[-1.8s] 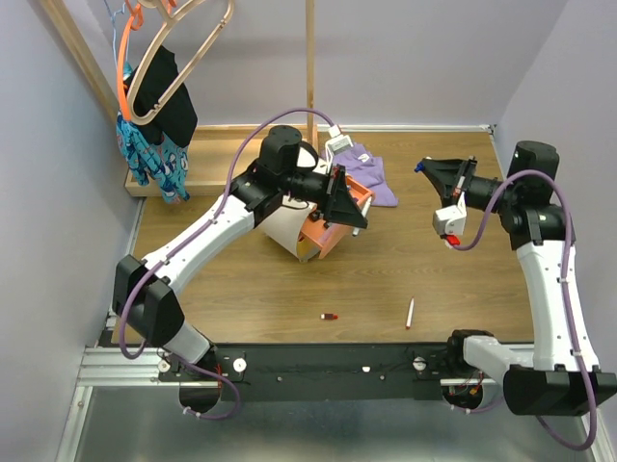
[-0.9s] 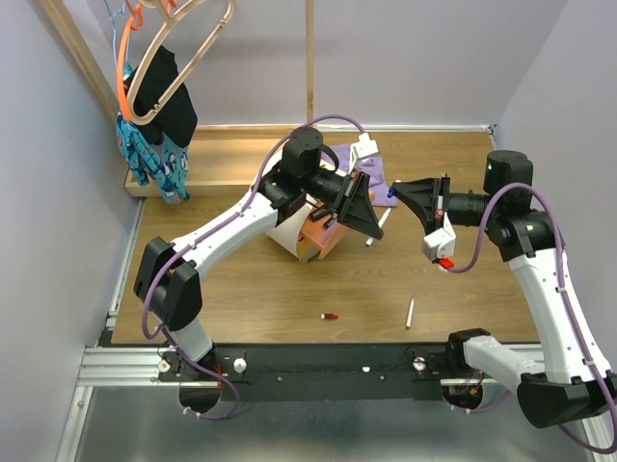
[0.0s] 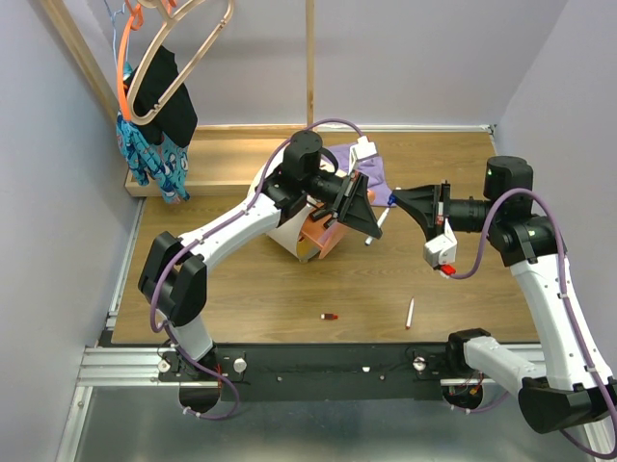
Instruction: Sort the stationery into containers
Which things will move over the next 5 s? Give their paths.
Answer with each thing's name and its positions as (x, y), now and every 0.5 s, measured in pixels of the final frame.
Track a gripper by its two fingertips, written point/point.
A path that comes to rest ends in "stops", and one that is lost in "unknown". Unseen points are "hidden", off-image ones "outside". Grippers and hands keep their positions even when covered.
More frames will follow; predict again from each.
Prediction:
white marker: (378, 225) (378, 223) (377, 222) (377, 221) (372, 219) (368, 209) (367, 205) (368, 204) (369, 202) (366, 199) (363, 195)
blue marker cap: (393, 197) (393, 198) (393, 197) (392, 196) (385, 194) (384, 191) (384, 187) (386, 186) (386, 185) (384, 182) (381, 179)
robot's left gripper: (382, 233)/(382, 233) (382, 231)/(382, 232) (382, 230)/(382, 230) (382, 230)/(382, 230) (377, 225)/(377, 225) (372, 215)/(372, 214) (372, 212)/(372, 211) (373, 208)/(373, 207) (375, 206)/(374, 205) (376, 204)/(376, 204) (363, 202)/(363, 202)
robot's right gripper: (393, 196)/(393, 196) (393, 197)/(393, 197) (393, 196)/(393, 196) (393, 194)/(393, 194) (383, 194)/(383, 194) (384, 190)/(384, 190) (383, 188)/(383, 188) (386, 187)/(386, 187) (388, 188)/(388, 188) (389, 188)/(389, 188) (374, 215)/(364, 203)

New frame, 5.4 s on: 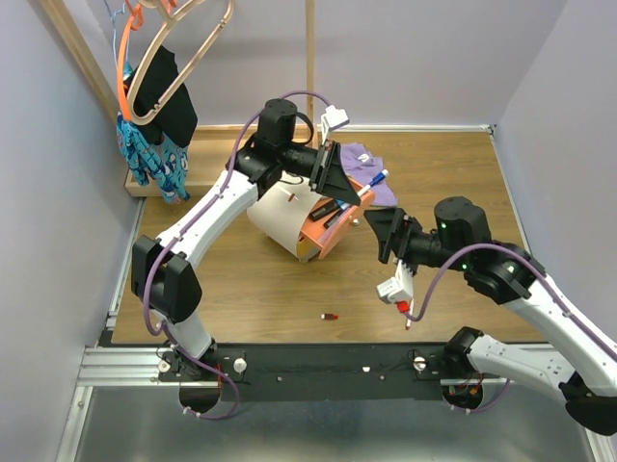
white marker: (361, 193) (347, 199) (337, 209) (328, 217) stops
blue marker cap: (379, 177) (364, 184) (354, 196) (344, 205) stops
thin white pen: (410, 313) (410, 313) (410, 313) (410, 313) (410, 313) (410, 313) (410, 313) (410, 313) (449, 317) hidden hidden
robot's left gripper: (360, 199)/(360, 199) (327, 202)/(328, 203) (323, 205)/(324, 205) (329, 200)/(339, 207) (299, 228)/(304, 247) (295, 273)/(297, 292) (282, 234)/(291, 248) (274, 218)/(285, 231) (273, 219)/(284, 231) (273, 212)/(285, 224) (276, 197)/(288, 212)
robot's right gripper: (378, 229)/(364, 215) (390, 229)/(390, 203) (387, 220)/(393, 192) (390, 218)/(397, 191) (399, 211)/(421, 187) (403, 236)/(421, 222) (403, 249)/(423, 251) (405, 308)/(415, 311) (399, 314)/(407, 317) (451, 228)/(467, 236) (533, 280)/(559, 284)

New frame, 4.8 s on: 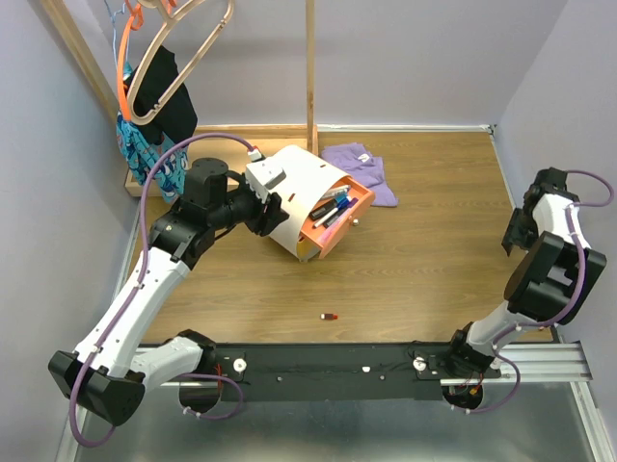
robot's left gripper: (277, 201)/(289, 214) (274, 201)/(286, 215) (274, 203)/(286, 217) (268, 210)/(281, 222) (258, 239)/(271, 254) (239, 226)/(257, 235) (216, 201)/(237, 207) (211, 204)/(233, 209) (211, 204)/(233, 209) (212, 205)/(234, 210) (216, 195)/(237, 200)
robot's right gripper: (512, 255)/(533, 261) (543, 303)/(569, 303) (551, 303)/(566, 302) (530, 289)/(544, 288) (463, 267)/(475, 254) (376, 275)/(378, 256) (331, 300)/(329, 284) (324, 316)/(321, 301) (329, 321)/(327, 312) (318, 282)/(318, 279) (322, 231)/(323, 228)

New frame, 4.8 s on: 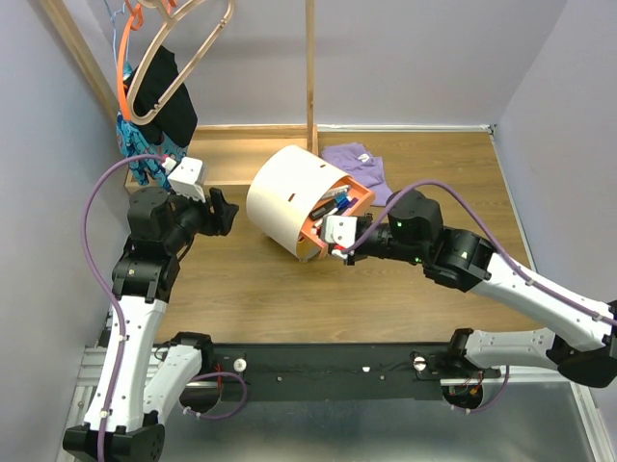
orange drawer: (337, 215) (337, 215) (337, 215) (337, 215) (337, 215) (331, 212) (322, 208) (317, 206) stops
robot's left gripper: (215, 199)/(237, 204) (213, 194)/(235, 198) (212, 198)/(233, 201) (224, 189)/(242, 192) (229, 173)/(245, 175) (234, 174)/(248, 176) (235, 173)/(250, 175) (225, 166)/(241, 169) (237, 211)/(237, 211) (241, 218)/(241, 218) (244, 212)/(244, 212)
robot's right gripper: (319, 233)/(320, 230) (333, 224)/(333, 221) (331, 216)/(331, 202) (358, 207)/(358, 207) (365, 220)/(365, 220) (347, 206)/(347, 206) (332, 200)/(332, 200) (375, 191)/(383, 184) (379, 159)/(381, 158) (350, 166)/(351, 166) (351, 198)/(351, 197)

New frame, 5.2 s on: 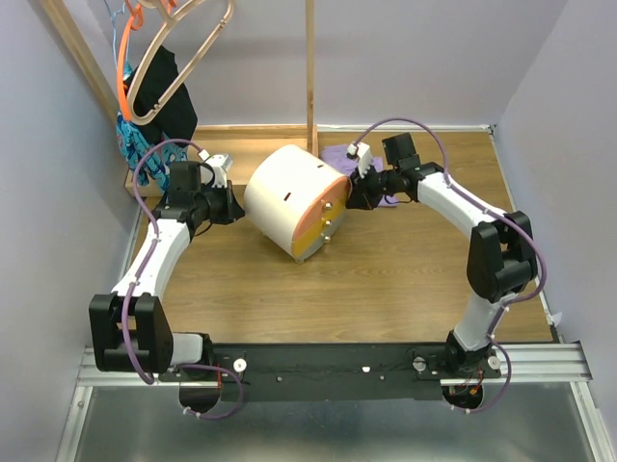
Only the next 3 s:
orange drawer: (317, 206) (316, 205) (315, 205) (308, 210) (299, 216) stops
robot's left gripper: (244, 212)/(244, 212) (244, 208)/(244, 208) (247, 208)/(247, 208) (248, 211)/(248, 211) (247, 195)/(247, 195) (239, 194)/(243, 194) (209, 202)/(240, 208)
robot's right gripper: (346, 206)/(347, 205) (354, 223)/(354, 223) (361, 178)/(361, 178) (336, 186)/(336, 186) (339, 201)/(339, 201) (345, 203)/(356, 195) (399, 183)/(430, 180)

